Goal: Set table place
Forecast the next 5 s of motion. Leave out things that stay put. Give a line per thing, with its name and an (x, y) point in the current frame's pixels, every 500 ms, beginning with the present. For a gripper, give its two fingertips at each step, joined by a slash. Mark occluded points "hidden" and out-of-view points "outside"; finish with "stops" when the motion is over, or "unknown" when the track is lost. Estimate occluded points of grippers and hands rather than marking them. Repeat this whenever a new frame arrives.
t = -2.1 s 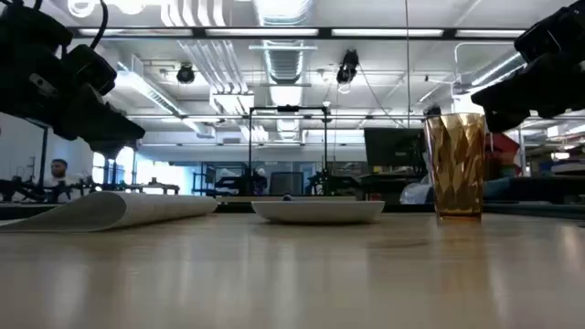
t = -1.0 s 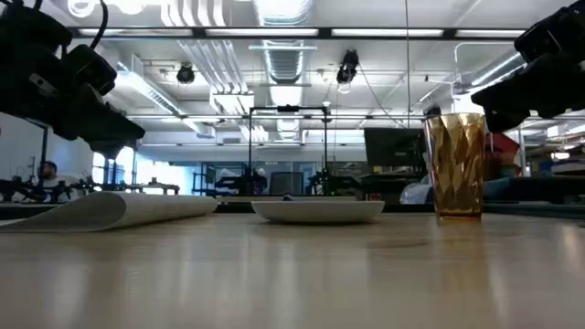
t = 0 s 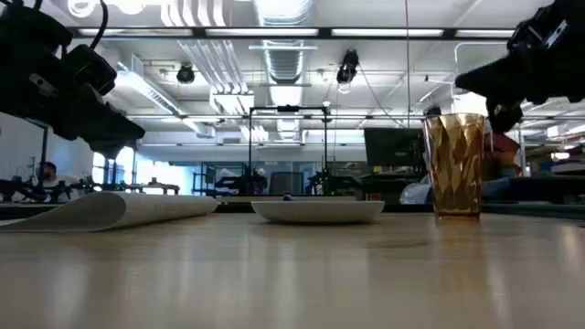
white plate: (318, 211) (318, 211) (318, 211) (316, 211) (312, 209) (309, 209) stops
amber faceted tumbler: (454, 164) (447, 164) (440, 164) stops
left gripper: (144, 133)/(112, 158) (159, 111)/(120, 144) (174, 90)/(128, 131) (182, 88)/(135, 121) (183, 97)/(140, 127) (189, 94)/(144, 126) (195, 92)/(148, 126) (203, 86)/(155, 120) (207, 91)/(157, 121) (162, 145)/(132, 159) (151, 211)/(142, 210)
right gripper: (455, 81)/(498, 133) (415, 110)/(443, 134) (376, 139)/(388, 135) (347, 157)/(355, 153) (318, 207)/(323, 201) (342, 182)/(348, 176) (366, 156)/(374, 151) (406, 158)/(412, 153) (428, 175)/(434, 170) (411, 167)/(417, 163) (391, 162)/(397, 157)

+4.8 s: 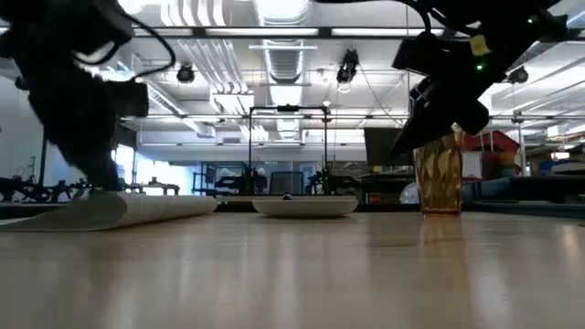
grey woven placemat: (113, 210) (133, 222) (187, 238) (183, 238) (178, 238) (142, 212) (190, 207) (251, 198) (266, 191) (271, 181) (276, 166)
left gripper: (117, 194)/(108, 194) (192, 217)/(184, 216) (231, 157)/(224, 161) outside outside (37, 164)/(27, 168) (153, 177)/(149, 173) (187, 171)/(188, 164) (196, 162)/(199, 155) (191, 169)/(193, 160) (189, 200)/(191, 192)
right gripper: (392, 154)/(399, 149) (388, 166)/(393, 160) (378, 143)/(385, 140) (336, 181)/(336, 176) (293, 219)/(287, 212) (268, 243)/(261, 236) (302, 213)/(292, 202) (329, 133)/(321, 124) (340, 137)/(333, 129) (320, 131)/(314, 124) (312, 107)/(306, 100)

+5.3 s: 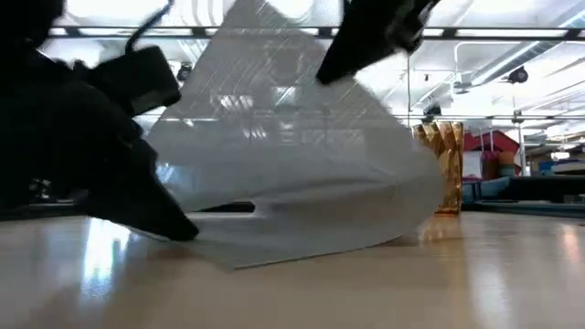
grey woven placemat: (279, 154) (294, 182) (300, 214) (280, 242) (274, 254) (274, 256) (286, 260) (290, 263) stops
left gripper: (194, 239)/(197, 231) (73, 251)/(84, 241) (11, 255)/(13, 246) (0, 252)/(0, 244) (0, 251)/(0, 243) (0, 255)/(0, 246) (18, 248)/(28, 239) (53, 218)/(63, 210) (91, 183)/(99, 175) (115, 114)/(122, 106) outside
right gripper: (324, 84)/(317, 77) (432, 87)/(425, 80) (493, 69)/(485, 62) (548, 61)/(538, 54) (510, 80)/(500, 75) (490, 206)/(479, 200) (523, 242)/(509, 234) (513, 209)/(500, 202) (488, 167)/(479, 161) (454, 142)/(445, 136) (438, 133)/(430, 126)

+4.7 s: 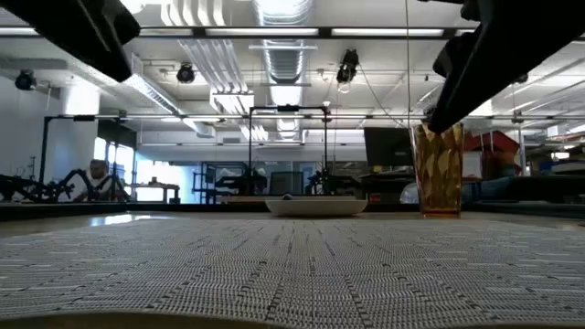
light teal cloth napkin: hidden hidden hidden hidden (27, 34) (124, 115) (123, 132) (120, 133) (125, 135) (146, 114) (208, 105)
right gripper: (438, 133)/(430, 127) (438, 132)/(430, 126) (438, 133)/(430, 127) (436, 142)/(428, 134) (410, 117)/(415, 112) (323, 62)/(391, 71) (295, 142)/(297, 134) (255, 189)/(247, 181) (249, 190)/(243, 181) (339, 78)/(332, 74) (402, 0)/(395, 0)

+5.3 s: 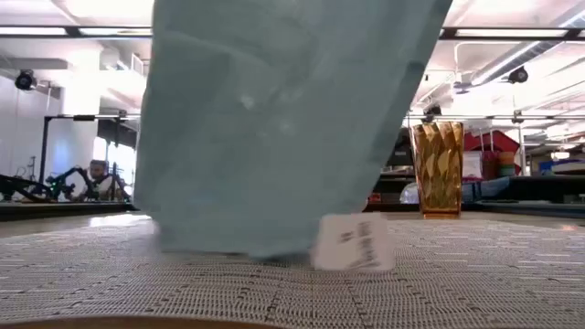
light teal cloth napkin: (278, 115) (290, 103) (296, 98) (294, 102) (295, 108) (303, 111) (301, 119) (285, 170) (280, 234) (292, 262) (283, 267)

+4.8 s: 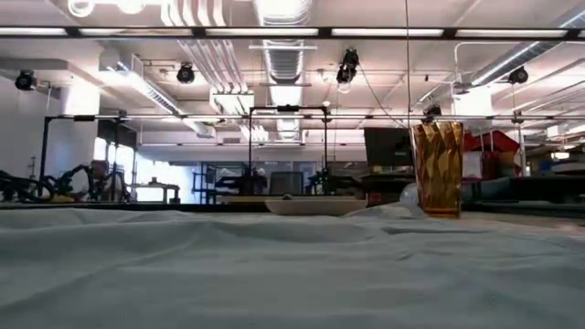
left gripper: outside (0, 111)/(16, 108) (16, 169)/(49, 163) (18, 196)/(48, 195) (67, 146)/(107, 136) (128, 77)/(182, 55) (0, 27)/(33, 30) outside outside outside outside
right gripper: outside (495, 82)/(483, 75) (437, 154)/(414, 148) (440, 169)/(430, 163) (449, 140)/(423, 120) (459, 101)/(410, 62) (521, 17)/(489, 2) (578, 27)/(545, 9) outside outside outside

